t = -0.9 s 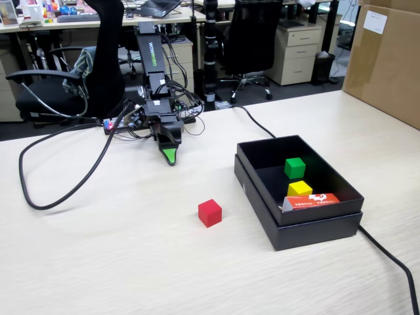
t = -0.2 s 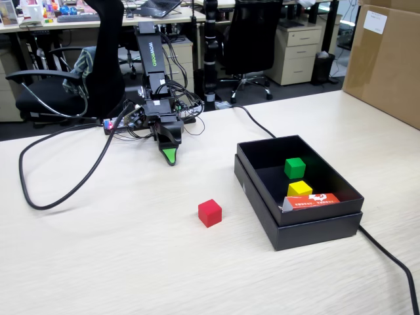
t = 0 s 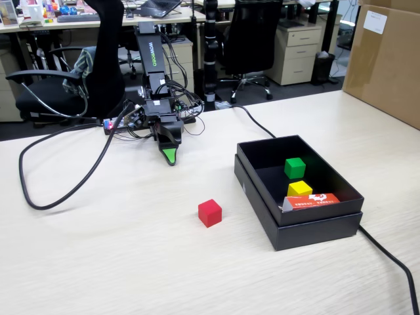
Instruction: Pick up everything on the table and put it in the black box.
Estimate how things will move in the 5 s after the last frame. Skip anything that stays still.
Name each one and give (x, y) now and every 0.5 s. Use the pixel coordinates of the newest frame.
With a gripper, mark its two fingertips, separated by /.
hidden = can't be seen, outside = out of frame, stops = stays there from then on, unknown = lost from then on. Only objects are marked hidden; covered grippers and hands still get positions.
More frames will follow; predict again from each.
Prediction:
red cube: (210, 213) (210, 213) (210, 213) (210, 213) (210, 213) (209, 214) (227, 177) (242, 170) (255, 173) (268, 177) (273, 178)
black gripper with green pad: (172, 165)/(175, 144) (172, 165)/(175, 144) (174, 159)/(177, 143) (185, 155)/(192, 152) (200, 191)/(213, 203) (205, 209)/(213, 223) (223, 177)/(233, 188) (235, 154)/(249, 156) (244, 136)/(263, 127) (253, 117)/(277, 98) (224, 121)/(239, 103)

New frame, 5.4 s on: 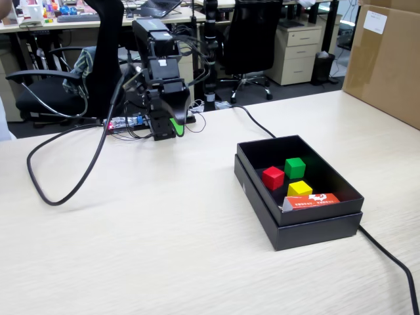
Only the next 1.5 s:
black gripper with green pad: (180, 136)/(182, 124) (177, 155)/(177, 144) (175, 164)/(178, 144) (175, 164)/(178, 144)

